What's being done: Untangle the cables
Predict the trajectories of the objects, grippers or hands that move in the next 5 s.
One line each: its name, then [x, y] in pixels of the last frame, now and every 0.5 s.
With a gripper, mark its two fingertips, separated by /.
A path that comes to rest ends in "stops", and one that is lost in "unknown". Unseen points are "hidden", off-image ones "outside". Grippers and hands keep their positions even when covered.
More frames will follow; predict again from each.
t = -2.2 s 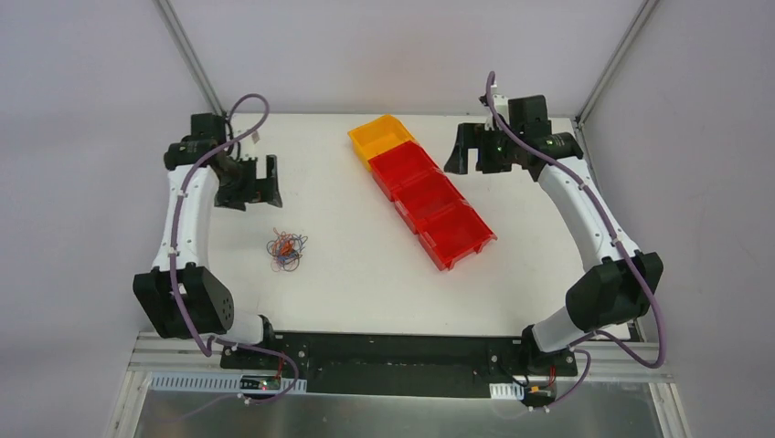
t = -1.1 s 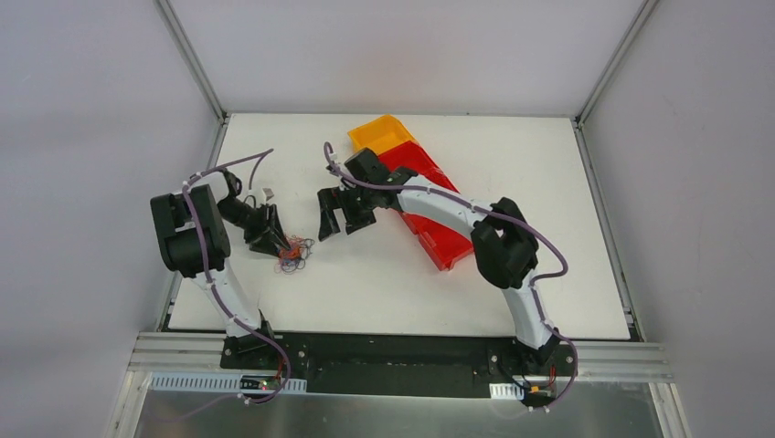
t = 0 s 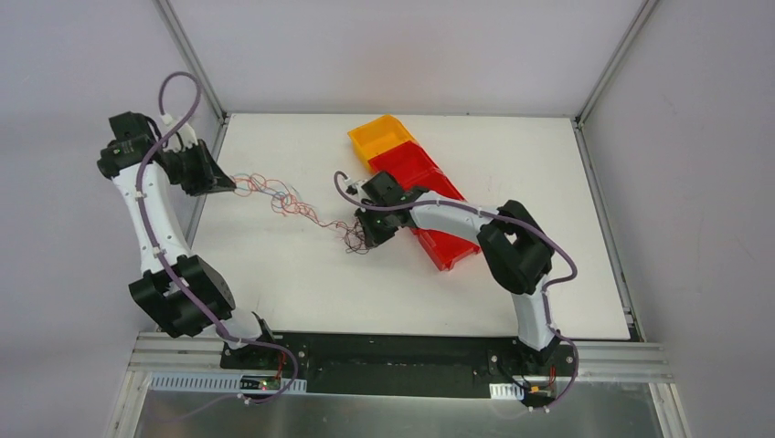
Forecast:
thin pink cable: [356, 240] [364, 248] [364, 248] [352, 239] [361, 245] [378, 251] [365, 252] [341, 258] hidden hidden [352, 242]
dark brown cable: [355, 237] [364, 247] [359, 243] [339, 229] [330, 223] [316, 200] [317, 204] [333, 236] [317, 238] [330, 238] [344, 238]
blue cable: [274, 194] [241, 147] [263, 171] [313, 247] [307, 248] [303, 244] [303, 241] [303, 242] [304, 242] stops
dark brown cable: [355, 240] [364, 249] [358, 245] [335, 231] [314, 214] [277, 172] [257, 178] [257, 228] [257, 235] stops
orange cable: [286, 202] [264, 176] [270, 190] [293, 240] [291, 240] [288, 232] [285, 231] [285, 239] stops
robot's left gripper: [233, 185]/[234, 184] [174, 92]/[176, 91] [230, 179]/[234, 178] [297, 212]/[314, 212] [306, 204]/[306, 204] [230, 108]/[231, 108] [233, 154]/[233, 153] [233, 209]/[234, 208] [237, 216]/[238, 216] stops
robot's right gripper: [367, 246]/[367, 246] [377, 259]/[377, 259] [372, 253]/[372, 253] [341, 237]/[341, 237] [351, 236]/[351, 236] [393, 259]/[393, 259] [391, 270]/[401, 255] [384, 269]/[390, 258] [340, 276]/[348, 264] [345, 259]/[345, 259] [357, 239]/[357, 239]

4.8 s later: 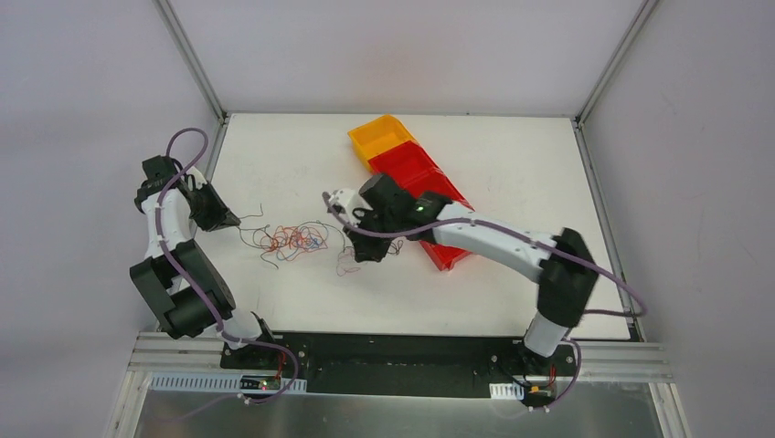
thin pink cable: [349, 260] [360, 205] [371, 136] [394, 90] [448, 69] [397, 75] [384, 93] [382, 125] [380, 138] hidden hidden
dark brown cable: [344, 238] [345, 237] [340, 228] [335, 218] [326, 229] [327, 230] [327, 230] [327, 230] [327, 230] [327, 230] [323, 218]
dark brown cable: [258, 236] [256, 237] [254, 239] [249, 244] [243, 251] [264, 239] [273, 240] [274, 241] [274, 241] [277, 242] [277, 246]
robot's left gripper: [237, 221]/[238, 220] [232, 225]/[234, 225] [229, 229]/[230, 228] [216, 238]/[217, 238] [208, 248]/[209, 247] [260, 209]/[261, 208] [271, 217]/[272, 217] [271, 221]/[272, 221] [272, 222]/[273, 221] [275, 223]/[276, 222] [276, 230]/[283, 227]
robot's right gripper: [357, 260]/[357, 260] [371, 166]/[371, 166] [398, 54]/[398, 54] [421, 12]/[421, 12] outside [404, 29]/[404, 29] [390, 57]/[390, 57] [381, 84]/[381, 84] [372, 131]/[392, 123] [335, 220]/[348, 206] [333, 239]/[334, 239]

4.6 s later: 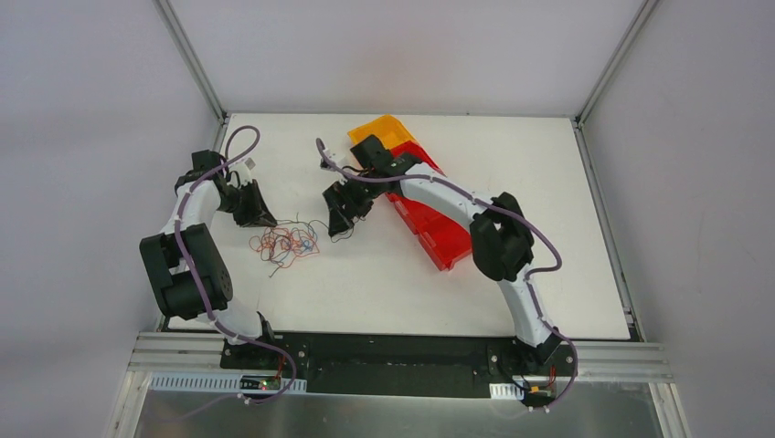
dark brown cable: [327, 230] [322, 215] [318, 200] [342, 140] [378, 99] [388, 110] [400, 115] [416, 113] [408, 139] [397, 166] [398, 175]
blue cable: [302, 243] [301, 242] [299, 240] [287, 240] [286, 241] [286, 241] [286, 241] [286, 241] [286, 241] [288, 241] [294, 241]
dark brown cable: [277, 242] [277, 247] [277, 252] [258, 257] [254, 258] [254, 258] [254, 258] [254, 258] [254, 258] [257, 258] [267, 259]
orange cable: [282, 244] [280, 246] [278, 247] [266, 250] [264, 250] [264, 250] [264, 250] [264, 250] [264, 250] [267, 250] [279, 249]
robot's left gripper: [275, 222]/[276, 222] [276, 231]/[288, 225] [293, 241]/[307, 239] [262, 248]/[269, 246] [262, 248]/[270, 245] [262, 247]/[271, 244] [263, 246]/[271, 244] [263, 246]/[271, 243] [263, 246]/[271, 243] [263, 246]/[271, 243] [278, 243]/[280, 243]
robot's right gripper: [332, 233]/[345, 218] [333, 238]/[333, 238] [326, 213]/[326, 213] [352, 111]/[352, 111] [377, 69]/[377, 69] [385, 87]/[385, 87] [404, 83]/[404, 83] [424, 83]/[424, 83] [401, 128]/[401, 128] [388, 155]/[388, 155] [391, 154]/[406, 151]

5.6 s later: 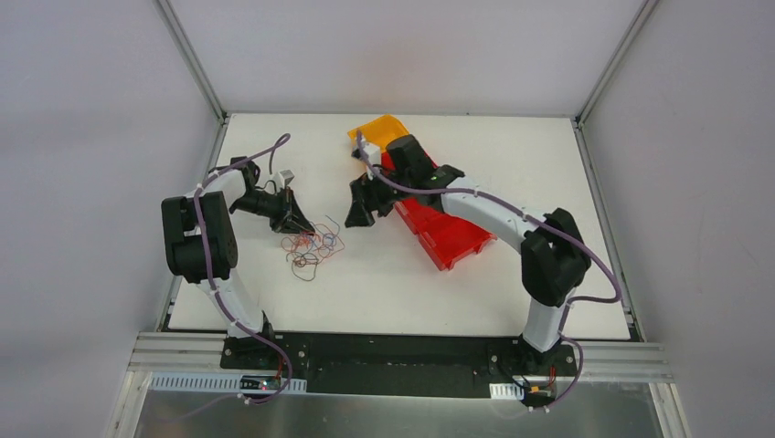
blue cable: [325, 236] [325, 246] [321, 237] [307, 215] [291, 195] [288, 170] [307, 133] [314, 168] [328, 227] [339, 244] [339, 244]
dark brown cable: [304, 263] [305, 269] [307, 268] [311, 261] [312, 252] [311, 250] [314, 241] [320, 233] stops
orange cable: [312, 244] [309, 249] [311, 238] [306, 218] [295, 200] [292, 180] [302, 159] [301, 179] [307, 225] [314, 237] [314, 238]
robot's left gripper: [314, 230]/[315, 230] [316, 237]/[317, 236] [288, 237]/[296, 224] [260, 199]/[277, 201] [297, 192]/[302, 194] [278, 215]/[280, 215] [270, 223]/[271, 223] [253, 224]/[254, 224] [255, 234]/[256, 234] [265, 246]/[266, 246] [266, 250]/[267, 250]
robot's right gripper: [347, 223]/[359, 211] [316, 252]/[325, 240] [317, 231]/[317, 231] [302, 187]/[302, 187] [290, 170]/[290, 170] [317, 105]/[317, 105] [346, 60]/[346, 60] [346, 86]/[346, 86] [373, 235]/[388, 231] [337, 237]/[349, 225] [331, 238]/[344, 224]

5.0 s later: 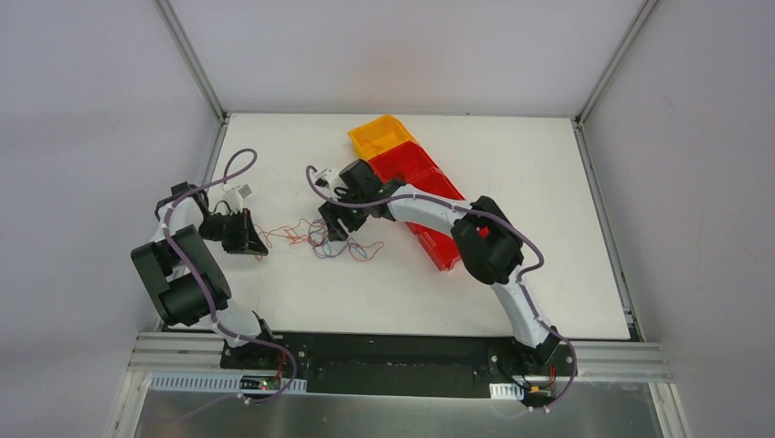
blue cable: [339, 244] [337, 191] [352, 103] [406, 53] [462, 58] [470, 99] [442, 157] [429, 190] [426, 203] hidden hidden
dark brown cable: [318, 233] [321, 230] [318, 228] [306, 230] stops
orange cable: [314, 238] [301, 224] [286, 203] [290, 197] [279, 222] [277, 234] [282, 231] [283, 232] [287, 233] [291, 233] [292, 224]
robot's left gripper: [266, 250]/[267, 250] [254, 251]/[255, 251] [229, 265]/[230, 265] [219, 267]/[221, 267] [214, 269]/[215, 269] [249, 231]/[251, 231] [266, 230]/[267, 230] [268, 232]/[269, 232] [274, 238]/[275, 238] [293, 237]/[294, 236] [288, 206]/[288, 206]
robot's right gripper: [331, 238]/[343, 224] [340, 209]/[340, 209] [407, 22]/[407, 22] outside outside [466, 55]/[466, 55] [443, 130]/[443, 130] [435, 179]/[435, 179] [421, 193]/[435, 186] [376, 207]/[390, 195] [318, 229]/[333, 214]

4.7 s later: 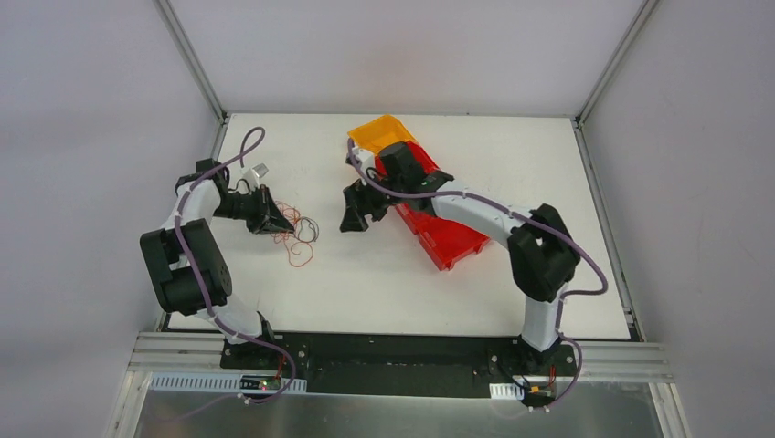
dark brown cable: [306, 229] [306, 230] [304, 229] [305, 230] [319, 228] [384, 160] [445, 103] [403, 139] [400, 164] hidden hidden
orange cable: [292, 232] [292, 217] [285, 226] [280, 232] [278, 232] [299, 219] [278, 222] [291, 217] [299, 218] [317, 182] [325, 192]
robot's left gripper: [293, 227]/[294, 227] [286, 194]/[286, 194] [270, 208]/[271, 207] [258, 217]/[260, 217] [250, 218]/[252, 217] [225, 250]/[226, 250] [217, 251]/[218, 251] [258, 230]/[259, 230] [277, 227]/[278, 227] [309, 159]/[310, 159] [309, 146]/[310, 146]
robot's right gripper: [342, 228]/[356, 214] [302, 217]/[315, 201] [312, 231]/[325, 217] [303, 231]/[319, 216] [332, 228]/[332, 228] [404, 153]/[404, 153] [464, 100]/[464, 100] [420, 140]/[420, 140] [402, 152]/[416, 145] [368, 182]/[385, 168] [328, 214]/[333, 205]

